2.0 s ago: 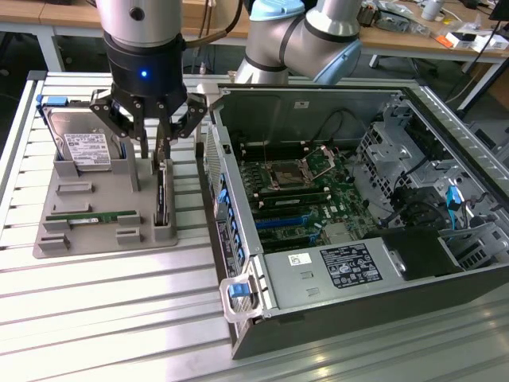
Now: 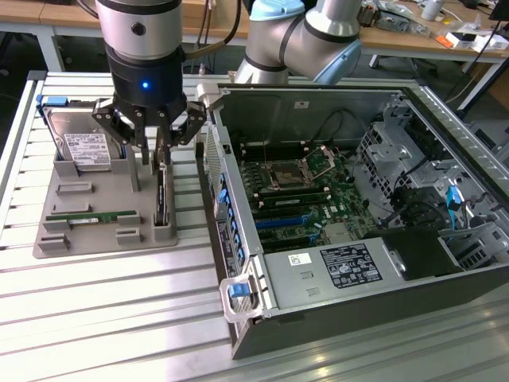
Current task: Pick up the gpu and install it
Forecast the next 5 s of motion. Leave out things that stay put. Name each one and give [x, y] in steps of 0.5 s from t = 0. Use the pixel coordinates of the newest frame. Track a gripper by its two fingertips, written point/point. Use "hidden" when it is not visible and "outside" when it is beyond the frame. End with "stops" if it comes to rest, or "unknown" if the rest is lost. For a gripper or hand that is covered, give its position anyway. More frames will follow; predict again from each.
gripper: [168, 163]/[149, 163] [168, 165]/[149, 165] [168, 166]/[149, 167] [173, 169]/[155, 170] [175, 172]/[157, 172] [175, 174]/[157, 174] [175, 176]/[157, 176] [175, 177]/[157, 178] stops

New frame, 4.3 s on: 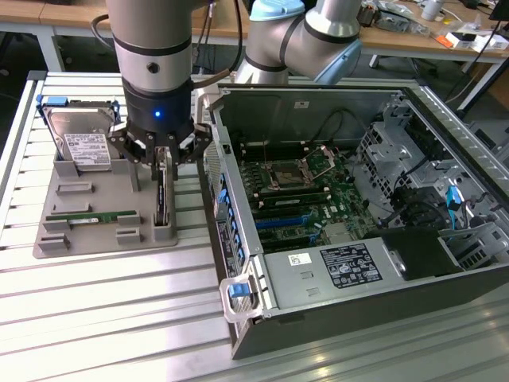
gripper: [175, 179]/[157, 179] [175, 180]/[158, 181] [175, 182]/[158, 182] [175, 183]/[158, 184] stops

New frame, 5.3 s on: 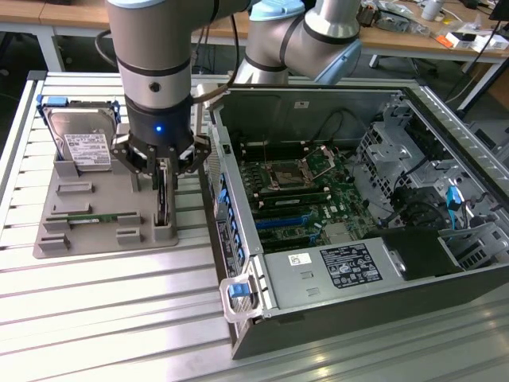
graphics card: [161, 185] [161, 185] [161, 185] [161, 185] [161, 185] [161, 185] [161, 185] [161, 185] [161, 182] [161, 177] [161, 171]
gripper: [175, 187]/[158, 188] [176, 189]/[158, 190] [175, 186]/[158, 186] [172, 188]/[155, 188] [172, 188]/[156, 188] [169, 188]/[159, 188] [169, 188]/[159, 188] [169, 186]/[159, 187] [169, 182]/[158, 182] [169, 177]/[158, 177] [169, 171]/[157, 171]

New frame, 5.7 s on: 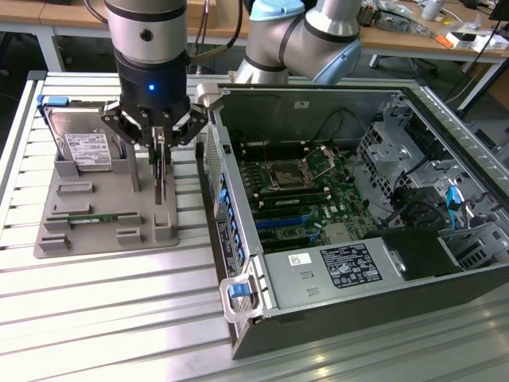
graphics card: [160, 162] [159, 156] [159, 148] [159, 143] [158, 138] [158, 133] [157, 128] [157, 122] [156, 117] [156, 110] [155, 103]
gripper: [168, 161]/[157, 161] [168, 152]/[156, 153] [167, 145]/[155, 145] [167, 141]/[155, 141] [167, 134]/[154, 134] [167, 129]/[154, 129] [166, 122]/[153, 122] [166, 116]/[153, 116] [166, 110]/[152, 110] [165, 102]/[152, 101] [165, 95]/[151, 95]

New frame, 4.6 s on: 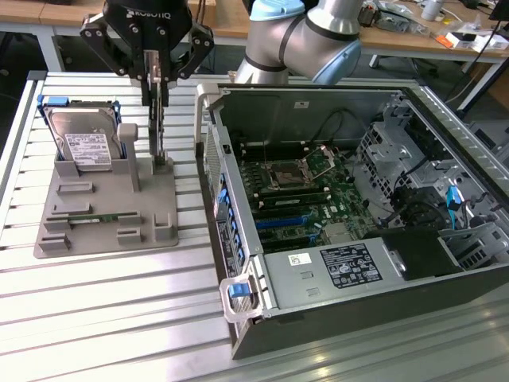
graphics card: [156, 108] [155, 101] [155, 95] [155, 89] [156, 83] [159, 79] [168, 80] [178, 81] [187, 81] [194, 82] [201, 82]
gripper: [165, 101]/[152, 101] [165, 94]/[151, 93] [165, 85]/[150, 84] [164, 71]/[149, 70] [165, 68]/[150, 67] [172, 73]/[157, 72] [180, 74]/[165, 73] [191, 74]/[176, 74] [200, 75]/[185, 74] [206, 75]/[191, 74] [213, 75]/[199, 74]

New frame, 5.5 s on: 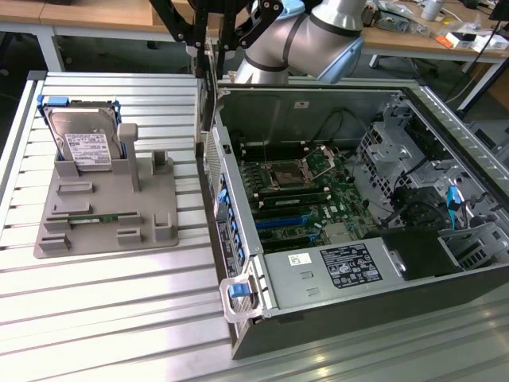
graphics card: [208, 82] [214, 82] [220, 82] [226, 83] [233, 84] [240, 84] [246, 84] [251, 84] [257, 85] [263, 85] [269, 86]
gripper: [220, 75]/[206, 74] [225, 75]/[211, 74] [232, 75]/[218, 74] [238, 75]/[224, 75] [244, 76]/[230, 75] [251, 76]/[238, 75] [257, 76]/[244, 75] [263, 76]/[250, 75] [269, 76]/[256, 75] [274, 76]/[261, 75] [279, 76]/[267, 75]

